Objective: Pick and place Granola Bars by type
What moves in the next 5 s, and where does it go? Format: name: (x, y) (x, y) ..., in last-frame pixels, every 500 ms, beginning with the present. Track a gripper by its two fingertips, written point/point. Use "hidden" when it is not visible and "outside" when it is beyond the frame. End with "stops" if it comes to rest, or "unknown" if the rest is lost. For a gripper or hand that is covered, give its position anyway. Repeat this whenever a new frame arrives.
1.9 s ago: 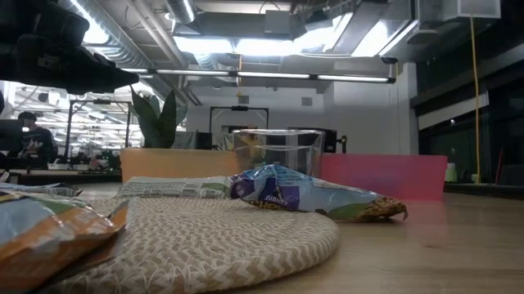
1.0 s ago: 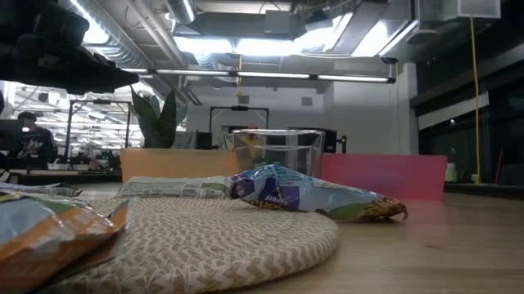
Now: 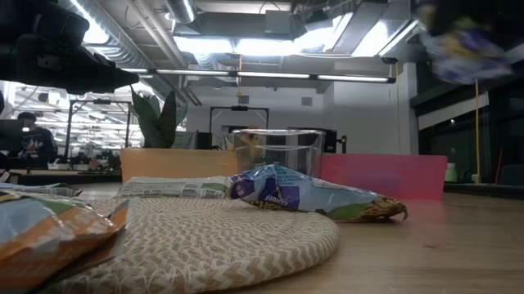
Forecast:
purple and white granola bar: (463, 49) (370, 64) (322, 87) (305, 114) (288, 141) (280, 161) hidden hidden hidden hidden hidden
robot's right gripper: (433, 32)/(439, 44) (341, 37)/(346, 44) (302, 55)/(306, 62) (276, 92)/(281, 96) (268, 124)/(273, 127) (275, 151)/(279, 153) (274, 154)/(279, 157) (273, 151)/(283, 156) (255, 102)/(265, 108) (243, 49)/(253, 60) outside/(289, 2)

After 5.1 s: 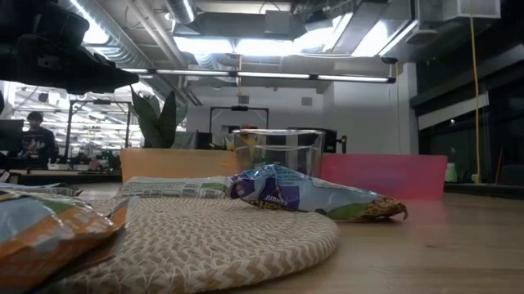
blue Quaker Chewy granola bar: (314, 195) (315, 195) (316, 195) (319, 195) (322, 195) (316, 175) (305, 120) (323, 45) (325, 3) (290, 15) (270, 65)
robot's right gripper: outside (324, 94)/(324, 95) (328, 173)/(325, 163) (331, 222)/(328, 206) (328, 221)/(325, 212) (331, 214)/(330, 211) (307, 128)/(308, 131) (333, 52)/(332, 57) outside (283, 22)/(285, 26) (274, 68)/(276, 69)

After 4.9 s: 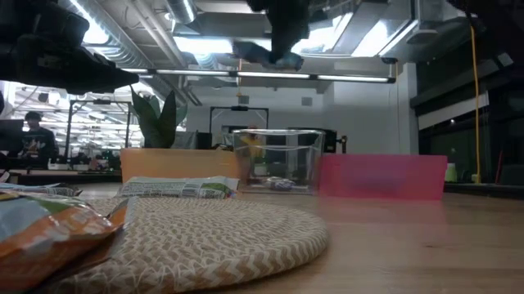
blue Quaker Chewy granola bar: (267, 56) (280, 97) (280, 120) (280, 144) (281, 160) (278, 172) stops
robot's right gripper: (274, 62)/(276, 63) (281, 101)/(283, 102) (288, 146)/(291, 147) (277, 158)/(280, 159) (286, 168)/(288, 169) (279, 165)/(287, 168) (269, 147)/(279, 154) (300, 80)/(306, 86) (366, 19)/(363, 34) outside (443, 19)/(420, 37)

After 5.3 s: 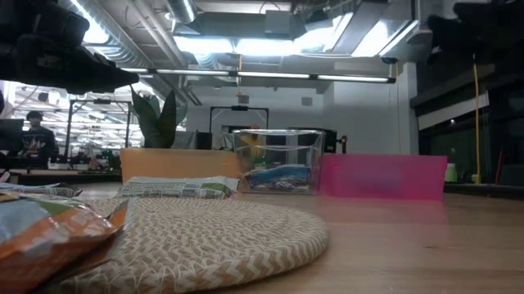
robot's left gripper: (137, 79)/(137, 79) (137, 79)/(137, 79) (137, 79)/(137, 79) (137, 79)/(137, 79) (137, 74)/(137, 74) (131, 5)/(131, 5) (162, 7)/(162, 7) (169, 19)/(169, 19) (153, 90)/(144, 85) (161, 143)/(151, 147) (138, 184)/(118, 192)
robot's right gripper: (464, 1)/(436, 15) (441, 35)/(425, 46) (428, 73)/(417, 81) (426, 86)/(416, 95) (427, 87)/(416, 95) (432, 54)/(421, 64) (432, 54)/(420, 64) (432, 56)/(420, 66) (432, 61)/(420, 70) stops

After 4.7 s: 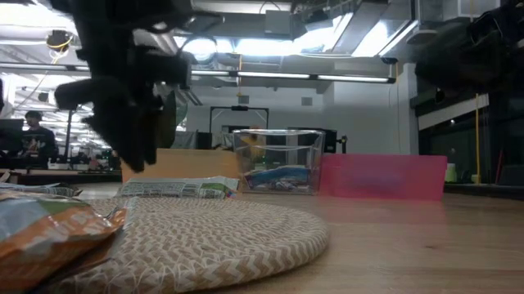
white and green granola bar: (176, 189) (166, 189) (159, 189) (158, 189) (155, 188) (151, 187) (170, 139) (195, 76) (217, 14) (217, 21) (212, 49)
robot's left gripper: (152, 166)/(139, 172) (140, 167)/(120, 171) (160, 141)/(141, 138) (151, 178)/(131, 183) (132, 204)/(109, 209) (120, 207)/(114, 208) (138, 156)/(133, 157) (172, 85)/(168, 83) (202, 19)/(200, 18) (209, 33)/(210, 33) (202, 57)/(203, 57)

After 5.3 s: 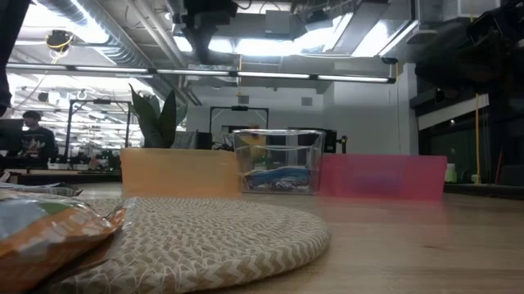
white and green granola bar: (211, 59) (205, 95) (199, 131) (189, 152) (185, 164) (184, 169) (183, 175) stops
robot's left gripper: (203, 63)/(204, 63) (194, 95)/(195, 96) (189, 135)/(190, 136) (181, 156)/(181, 157) (175, 161)/(177, 162) (178, 158)/(180, 160) (184, 131)/(185, 131) (171, 102)/(169, 100) (154, 67)/(145, 61) (108, 16)/outside outside

